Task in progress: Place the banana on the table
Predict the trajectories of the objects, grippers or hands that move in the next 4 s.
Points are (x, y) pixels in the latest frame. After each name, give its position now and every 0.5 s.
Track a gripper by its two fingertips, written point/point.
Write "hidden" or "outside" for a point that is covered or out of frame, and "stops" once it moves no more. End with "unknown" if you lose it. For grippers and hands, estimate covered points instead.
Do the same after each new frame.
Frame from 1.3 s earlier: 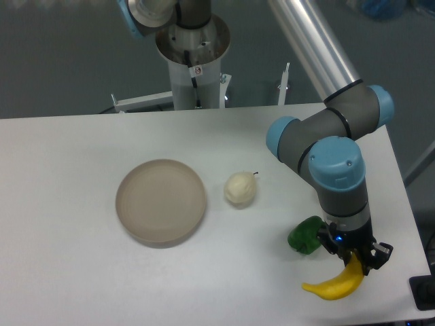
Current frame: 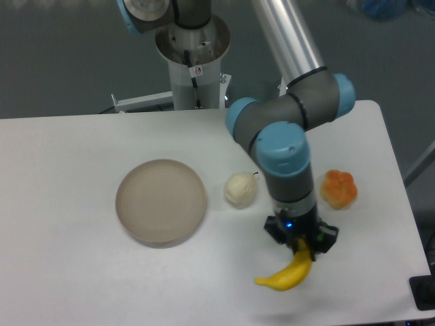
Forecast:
yellow banana: (298, 262) (266, 269) (247, 271) stops
gripper: (307, 258)/(295, 256) (266, 277)/(256, 274) (259, 268)/(249, 265) (257, 266)/(247, 263) (256, 265)/(247, 262) (263, 267)/(241, 260) (280, 268)/(242, 258) (337, 268)/(295, 258) (367, 263)/(326, 246)

